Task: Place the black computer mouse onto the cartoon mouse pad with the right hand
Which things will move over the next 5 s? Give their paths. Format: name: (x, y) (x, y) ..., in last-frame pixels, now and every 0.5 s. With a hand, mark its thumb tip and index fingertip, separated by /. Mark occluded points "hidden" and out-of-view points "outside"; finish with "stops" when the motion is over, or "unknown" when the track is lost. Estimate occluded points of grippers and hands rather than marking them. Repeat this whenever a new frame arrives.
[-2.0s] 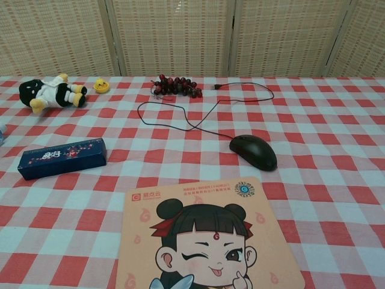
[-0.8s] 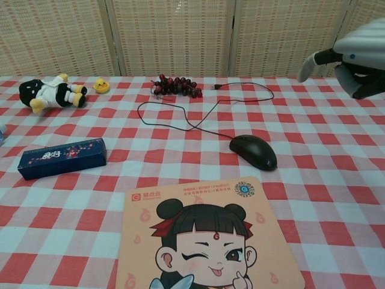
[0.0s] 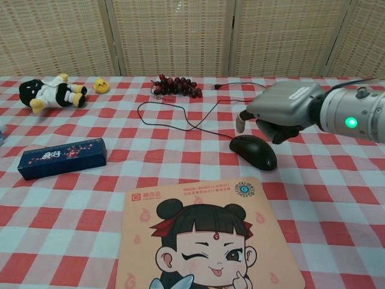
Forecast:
black computer mouse: (253, 152) (253, 152) (253, 152) (268, 151) (284, 151) (297, 151) (298, 151) (298, 151) (298, 151) (298, 151) (293, 153)
silver right robot hand: (259, 122)/(240, 131) (248, 136)/(232, 142) (245, 139)/(232, 147) (260, 137)/(247, 145) (280, 133)/(265, 142) (298, 129)/(281, 138) (320, 122)/(298, 131) (359, 132)/(333, 140) (363, 149)/(328, 143) (360, 160)/(324, 154) (345, 165)/(312, 159)

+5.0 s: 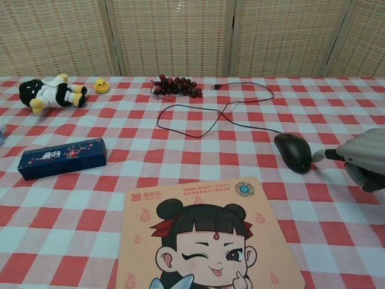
black computer mouse: (294, 153) (283, 152) (279, 152) (279, 152) (279, 152) (279, 152) (279, 152) (279, 152) (279, 152) (280, 151) (276, 153)
silver right robot hand: (347, 165)/(313, 159) (327, 155)/(292, 149) (319, 127)/(278, 122) (296, 116)/(261, 112) (303, 139)/(256, 104) (309, 149)/(262, 114) (301, 153)/(260, 126) (295, 162)/(258, 138) (292, 163)/(261, 141) (294, 161)/(266, 141) (290, 163)/(264, 143)

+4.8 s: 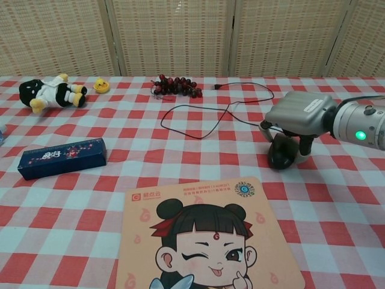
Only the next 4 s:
black computer mouse: (283, 151) (267, 156) (250, 165) (229, 190) (213, 213) (204, 229) (200, 232) stops
silver right robot hand: (295, 160)/(271, 141) (282, 166)/(254, 147) (268, 176)/(236, 157) (248, 198)/(212, 186) (232, 220)/(193, 212) (227, 233)/(178, 224) (245, 213)/(173, 188) (339, 138)/(291, 120) outside

